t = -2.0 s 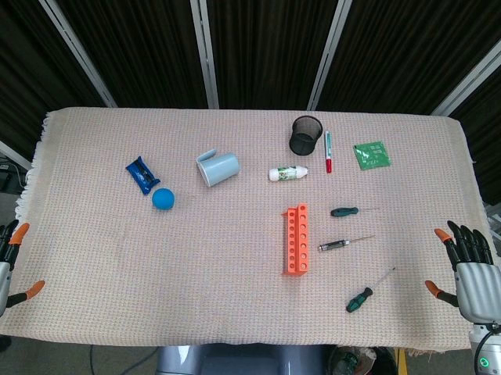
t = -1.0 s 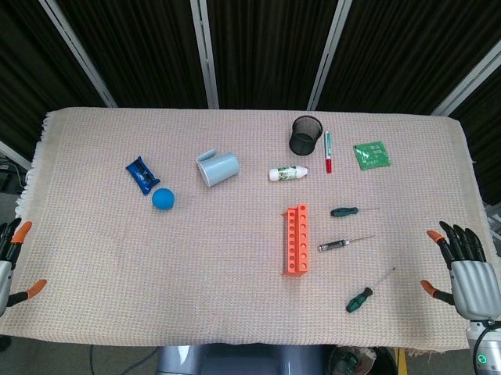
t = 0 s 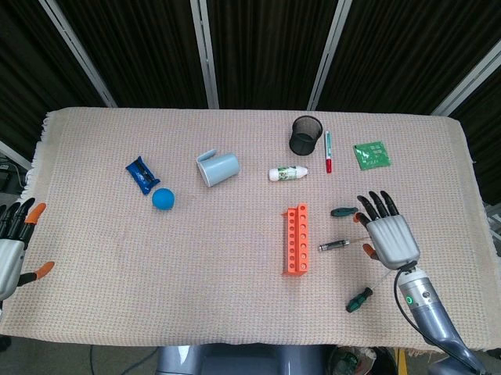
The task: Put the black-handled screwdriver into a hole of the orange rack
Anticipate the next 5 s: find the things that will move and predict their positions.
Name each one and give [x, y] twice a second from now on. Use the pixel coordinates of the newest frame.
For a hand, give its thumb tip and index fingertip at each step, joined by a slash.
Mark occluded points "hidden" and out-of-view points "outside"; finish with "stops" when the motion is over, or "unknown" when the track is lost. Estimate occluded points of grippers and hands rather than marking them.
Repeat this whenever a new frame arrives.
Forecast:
black-handled screwdriver: [341, 244] [341, 244] [341, 244] [341, 244] [341, 244] [341, 244] [341, 242] [338, 237] [330, 232] [323, 223] [321, 220]
left robot hand: [53, 262]/[45, 204] [54, 261]/[45, 202] [54, 262]/[45, 203] [53, 262]/[43, 204] [52, 262]/[42, 204] [51, 262]/[41, 204] [52, 262]/[41, 204] [52, 263]/[42, 204] [57, 266]/[49, 207] [62, 267]/[55, 209] [61, 266]/[54, 207]
right robot hand: [364, 245]/[355, 220] [343, 245]/[334, 227] [330, 246]/[323, 231] [326, 247]/[319, 232] [325, 249]/[318, 236] [324, 251]/[320, 240] [325, 250]/[321, 241] [326, 246]/[323, 236] [324, 234]/[325, 224] [326, 223]/[329, 211] [327, 219]/[329, 208]

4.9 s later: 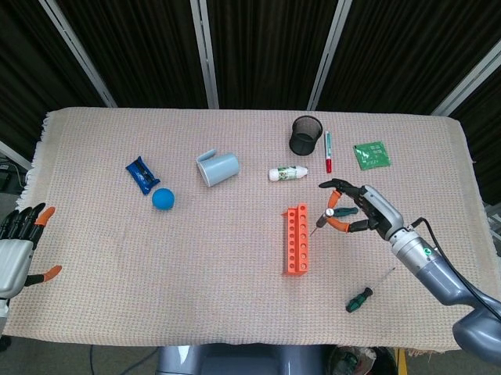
black-handled screwdriver: [323, 220] [315, 220] [312, 222] [308, 224] [304, 228] [302, 232] [302, 232] [303, 231] [302, 234] stops
right robot hand: [328, 220]/[330, 208] [321, 219]/[323, 207] [316, 221]/[318, 209] [311, 224]/[313, 212] [306, 228]/[307, 217] [303, 231]/[305, 220] [303, 232]/[305, 221] [304, 230]/[307, 219] [303, 235]/[304, 224] [302, 237]/[302, 227] [301, 238]/[302, 227]

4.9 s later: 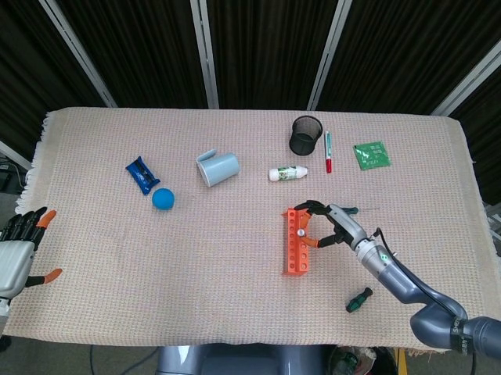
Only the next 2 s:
right robot hand: [301, 238]/[302, 228] [301, 235]/[302, 225] [305, 233]/[301, 217] [308, 235]/[302, 208] [309, 249]/[306, 195]

